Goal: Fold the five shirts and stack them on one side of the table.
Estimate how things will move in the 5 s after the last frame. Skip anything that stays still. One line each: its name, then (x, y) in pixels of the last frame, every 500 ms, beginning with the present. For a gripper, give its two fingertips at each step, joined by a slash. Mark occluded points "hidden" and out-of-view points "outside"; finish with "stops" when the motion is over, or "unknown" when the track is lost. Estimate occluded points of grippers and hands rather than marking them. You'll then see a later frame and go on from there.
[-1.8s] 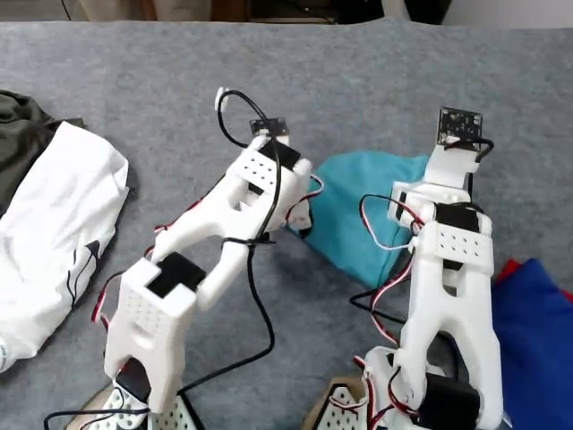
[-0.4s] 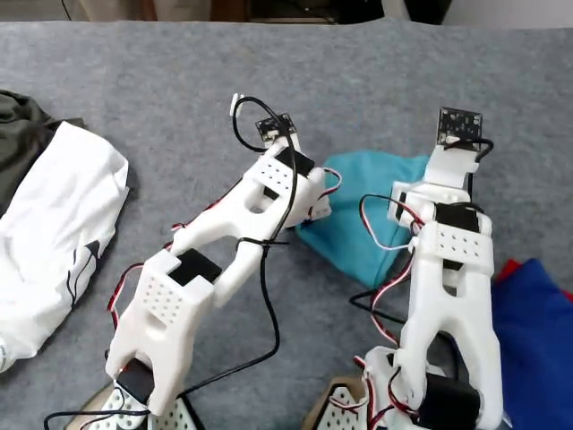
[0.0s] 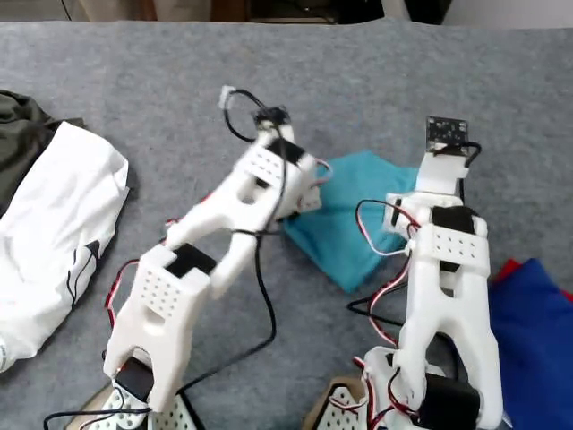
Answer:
teal shirt: (360, 219) (321, 217) (312, 218) (309, 219) (307, 220) (306, 220) (307, 220) (309, 218) (313, 217) stops
left gripper: (286, 216)/(292, 218) (260, 183)/(266, 184) (251, 182)/(257, 183) (243, 186)/(259, 187) (236, 189)/(261, 192) (221, 187)/(258, 185) (230, 235)/(265, 235) (234, 237)/(268, 234) (250, 229)/(271, 226) (252, 219)/(259, 217) (214, 203)/(223, 200)
right gripper: (431, 229)/(437, 230) (385, 246)/(391, 246) (372, 259)/(379, 259) (373, 245)/(386, 244) (373, 231)/(394, 229) (359, 203)/(383, 203) (348, 201)/(372, 209) (342, 211)/(369, 209) (347, 211)/(370, 208) (358, 208)/(373, 207) (375, 206)/(382, 206)

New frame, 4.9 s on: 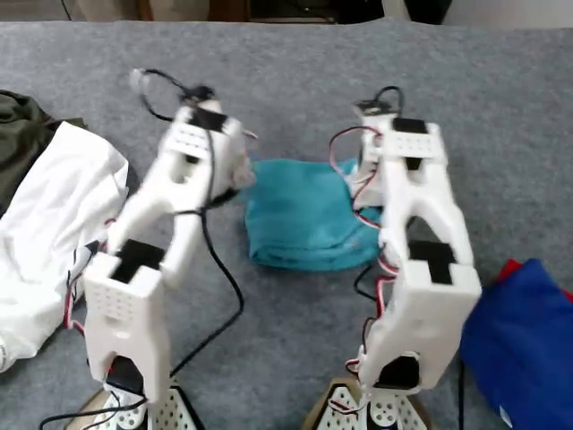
teal shirt: (316, 215) (323, 213) (326, 213) (327, 213) (329, 213) (336, 208) (355, 204) (381, 203) (414, 204) (459, 225) (505, 259)
left gripper: (210, 205)/(219, 202) (230, 193)/(239, 190) (247, 217)/(280, 208) (255, 223)/(272, 217) (264, 216)/(272, 212) (269, 203)/(276, 201) (284, 198)/(291, 196) (309, 198)/(316, 197) (342, 204)/(348, 203) (375, 227)/(381, 227) (417, 259)/(423, 260)
right gripper: (373, 206)/(381, 206) (382, 205)/(389, 205) (385, 208)/(392, 208) (385, 209)/(392, 209) (385, 209)/(392, 209) (389, 204)/(396, 204) (408, 199)/(415, 200) (435, 196)/(442, 198) (468, 200)/(475, 202) (524, 235)/(530, 238) (564, 271)/(569, 275)

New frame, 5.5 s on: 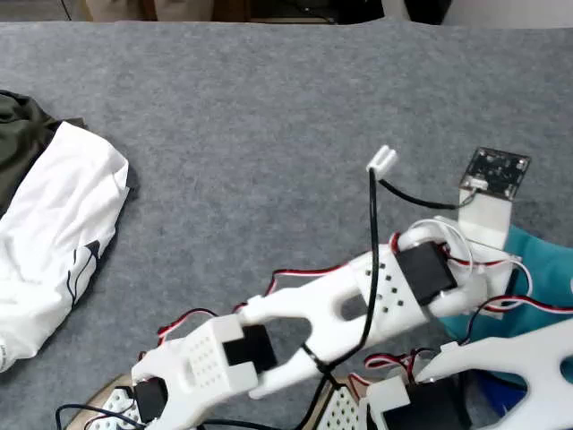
teal shirt: (532, 312) (533, 324) (534, 337) (535, 348) stops
white printed shirt: (52, 244) (52, 244) (52, 244) (52, 244) (52, 244) (52, 244) (52, 244) (52, 244) (52, 244) (51, 244) (57, 233)
left gripper: (466, 307)/(473, 309) (469, 314)/(478, 317) (471, 320)/(483, 324) (464, 305)/(498, 313) (407, 228)/(439, 232) (201, 128)/(231, 126) (59, 133)/(90, 123) outside (0, 344)/(17, 328) (2, 339)/(11, 331) (25, 291)/(31, 288)
right gripper: outside outside outside outside outside (457, 262)/(483, 268) (352, 203)/(375, 200) (292, 175)/(311, 169) (278, 180)/(295, 174) (287, 178)/(304, 172) (322, 168)/(341, 165)

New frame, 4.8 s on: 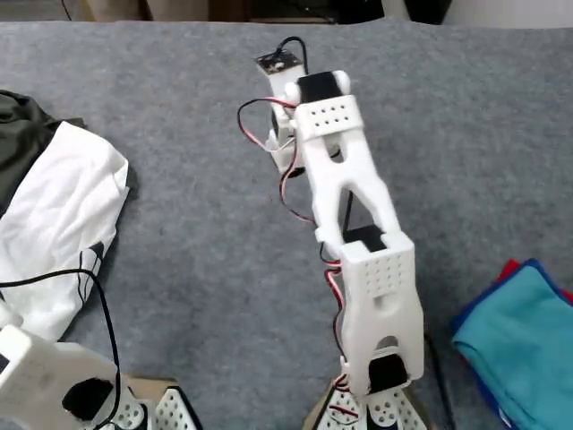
white printed shirt: (50, 245) (68, 217) (140, 202) (182, 230) (202, 248) stops
left gripper: (3, 336)/(8, 332) (58, 224)/(64, 221) (218, 224)/(225, 226) (206, 230)/(231, 225) (108, 261)/(143, 247) (2, 314)/(30, 296) outside outside outside outside outside
right gripper: (292, 176)/(310, 171) (367, 156)/(387, 157) (524, 172)/(540, 181) (494, 170)/(511, 179) (388, 176)/(409, 177) (244, 211)/(267, 200) (184, 244)/(208, 227) (172, 268)/(200, 243) (167, 288)/(196, 255) (164, 290)/(186, 264) (169, 277)/(178, 268)

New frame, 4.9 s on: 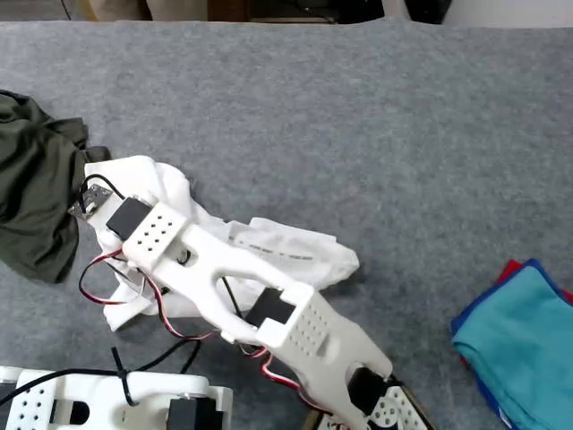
white printed shirt: (202, 248) (205, 241) (233, 224) (261, 208) stops
left gripper: outside outside outside (68, 202)/(102, 185) (118, 167)/(146, 150) (150, 158)/(169, 142) (152, 166)/(165, 156) (153, 163)/(163, 156) (154, 159)/(161, 155) (140, 168)/(155, 161) (131, 166)/(155, 151)
right gripper: (164, 290)/(174, 280) (189, 224)/(195, 219) (272, 193)/(278, 191) (354, 163)/(361, 163) (367, 156)/(374, 156) stops

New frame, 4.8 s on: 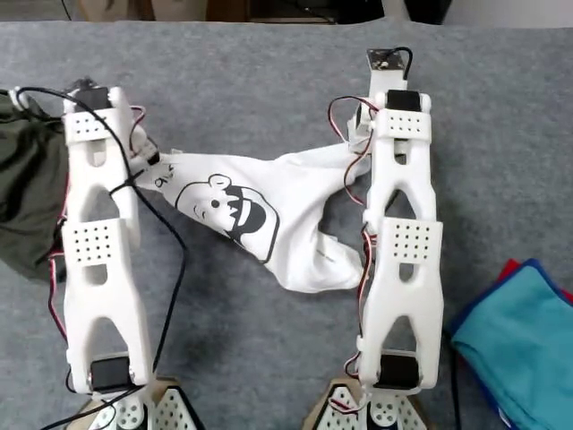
white printed shirt: (265, 207) (265, 207) (265, 207) (265, 207) (264, 200) (264, 169) (266, 111) (287, 178) (296, 223) (282, 183) (273, 171)
left gripper: (131, 174)/(154, 162) (131, 154)/(156, 134) (131, 154)/(150, 138) (131, 158)/(141, 151) (136, 139)/(142, 136) (126, 91)/(133, 86) (76, 36)/(83, 32) (28, 102)/(32, 101) (23, 155)/(27, 156) (87, 123)/(94, 122) (113, 97)/(120, 95)
right gripper: (366, 155)/(373, 156) (366, 155)/(373, 156) (366, 155)/(373, 156) (366, 155)/(373, 156) (372, 132)/(379, 133) (386, 67)/(393, 67) (432, 11)/(441, 11) (517, 23)/(521, 23) (539, 24)/(543, 24) (439, 0)/(449, 0) (388, 11)/(397, 13)

